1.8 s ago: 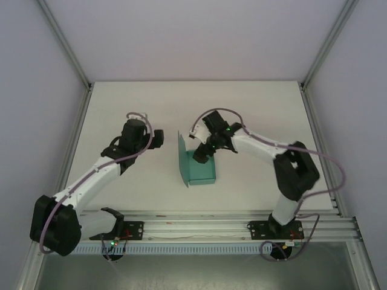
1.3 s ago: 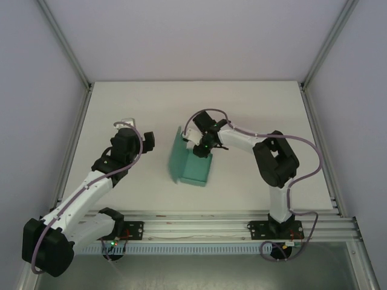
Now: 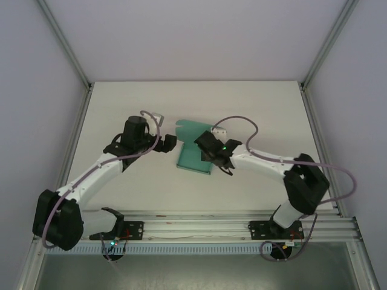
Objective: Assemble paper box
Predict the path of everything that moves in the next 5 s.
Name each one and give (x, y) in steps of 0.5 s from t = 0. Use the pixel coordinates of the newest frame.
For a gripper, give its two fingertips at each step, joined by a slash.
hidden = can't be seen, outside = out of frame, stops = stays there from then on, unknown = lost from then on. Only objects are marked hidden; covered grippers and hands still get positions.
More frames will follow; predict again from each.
teal paper box: (197, 146) (197, 146) (197, 146) (198, 146) (199, 140) (199, 137) (200, 136) (200, 139) (200, 146) (199, 150) (198, 154)
robot's left gripper: (156, 128)/(175, 136) (177, 117)/(188, 133) (185, 120)/(189, 135) (186, 132)/(186, 132) (187, 123)/(188, 123) (189, 118)/(191, 119) (187, 123)/(188, 123) (189, 132)/(190, 132) (189, 141)/(193, 140) (175, 138)/(195, 136) (160, 132)/(180, 126)
robot's right gripper: (203, 154)/(219, 150) (208, 141)/(224, 128) (211, 149)/(221, 133) (213, 137)/(214, 135) (215, 128)/(215, 128) (215, 129)/(215, 129) (211, 125)/(211, 125) (212, 133)/(212, 133) (214, 141)/(214, 141) (214, 144)/(215, 144) (212, 146)/(212, 146)

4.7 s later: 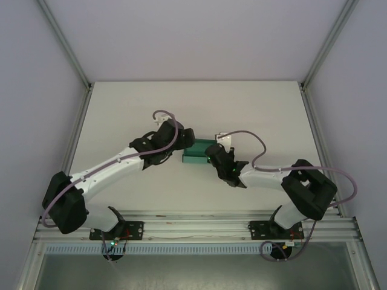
teal paper box: (199, 152) (197, 155) (200, 152) (203, 148) (203, 148) (201, 150) (198, 148) (199, 146) (205, 145) stops
robot's left gripper: (168, 136)/(190, 133) (167, 141)/(186, 135) (178, 147)/(191, 142) (184, 150)/(194, 146) (187, 148)/(193, 146) (185, 147)/(186, 147) (184, 146)/(185, 145) (178, 146)/(188, 142) (181, 131)/(193, 147) (195, 141)/(199, 164) (195, 139)/(197, 156)
robot's right gripper: (213, 145)/(214, 145) (211, 148)/(211, 148) (211, 154)/(213, 153) (213, 161)/(225, 156) (223, 144)/(243, 142) (209, 140)/(226, 141) (203, 140)/(210, 143) (207, 138)/(211, 139) (216, 137)/(221, 141) (217, 141)/(221, 146) (214, 141)/(217, 147)

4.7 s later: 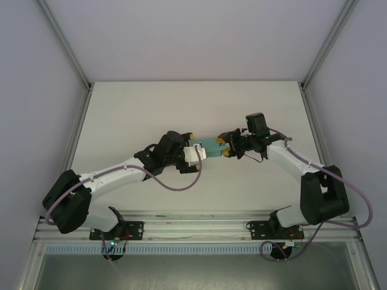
teal paper box: (209, 147) (207, 146) (208, 144) (206, 158) (209, 155) (212, 154) stops
robot's left gripper: (196, 138)/(200, 161) (195, 141)/(196, 152) (196, 140)/(197, 149) (196, 153)/(196, 161) (203, 151)/(202, 159) (205, 150)/(205, 158) (205, 150)/(205, 158) (205, 150)/(205, 158) (206, 149)/(206, 158) (207, 149)/(207, 158) (207, 147)/(208, 160)
robot's right gripper: (215, 141)/(218, 147) (214, 140)/(216, 146) (213, 135)/(218, 149) (232, 127)/(249, 128) (224, 147)/(235, 141) (225, 148)/(234, 141) (224, 145)/(228, 140) (227, 144)/(227, 144) stops

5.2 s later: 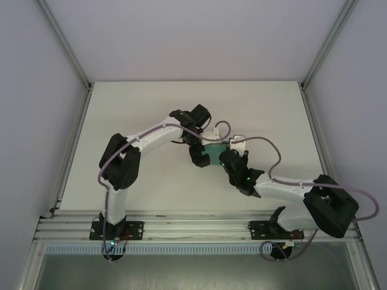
teal paper box: (215, 154) (209, 151) (206, 152) (205, 152) (204, 153) (203, 155) (204, 156) (204, 157) stops
robot's left gripper: (205, 144)/(208, 163) (186, 127)/(197, 144) (191, 135)/(195, 140) (188, 136)/(192, 141) (190, 140)/(190, 140) (190, 146)/(190, 146) (189, 149)/(190, 149) (191, 150)/(191, 150) (192, 149)/(192, 149) (193, 149)/(193, 149) (190, 150)/(194, 152)
robot's right gripper: (227, 145)/(227, 145) (224, 145)/(224, 145) (220, 144)/(221, 144) (220, 144)/(220, 144) (219, 146)/(219, 146) (218, 148)/(219, 148) (219, 149)/(219, 149) (219, 150)/(220, 150) (218, 152)/(231, 149) (220, 136)/(237, 135) (221, 149)/(231, 149)

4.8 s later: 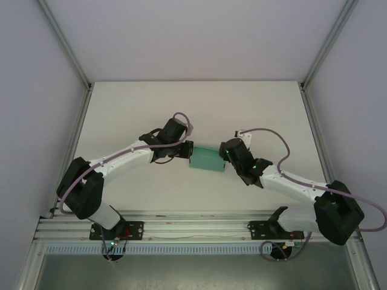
robot's left gripper: (193, 149)/(193, 149) (181, 152)/(193, 156) (183, 141)/(195, 142) (192, 147)/(193, 147) (186, 142)/(195, 143) (171, 125)/(191, 127) (179, 137)/(195, 140) (189, 145)/(197, 147) (192, 144)/(192, 144) (192, 142)/(192, 142) (193, 146)/(193, 146)
robot's right gripper: (221, 146)/(233, 145) (220, 148)/(229, 149) (219, 148)/(226, 148) (220, 150)/(224, 150) (217, 152)/(229, 150) (212, 142)/(233, 135) (215, 157)/(227, 154) (216, 156)/(221, 156) (220, 154)/(220, 154) (220, 151)/(220, 151) (219, 158)/(224, 157)

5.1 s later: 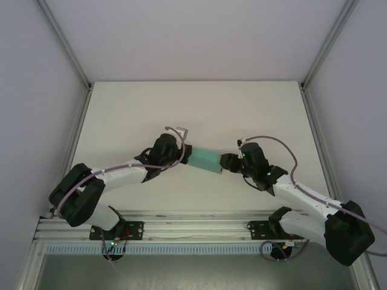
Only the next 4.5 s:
teal paper box: (206, 159) (209, 162) (209, 163) (211, 158) (212, 145) (210, 143) (209, 144) stops
robot's left gripper: (193, 146)/(193, 146) (192, 145)/(199, 148) (192, 145)/(199, 148) (191, 144)/(198, 147) (158, 137)/(176, 139) (140, 147)/(161, 146) (140, 148)/(161, 147) (129, 142)/(148, 137) (182, 150)/(195, 152) (194, 148)/(206, 149)
robot's right gripper: (218, 159)/(226, 158) (211, 158)/(226, 149) (208, 173)/(215, 155) (207, 165)/(209, 155) (209, 147)/(210, 139) (206, 149)/(207, 135) (205, 166)/(207, 146) (222, 142)/(240, 127) (212, 127)/(228, 120) (209, 136)/(220, 132)

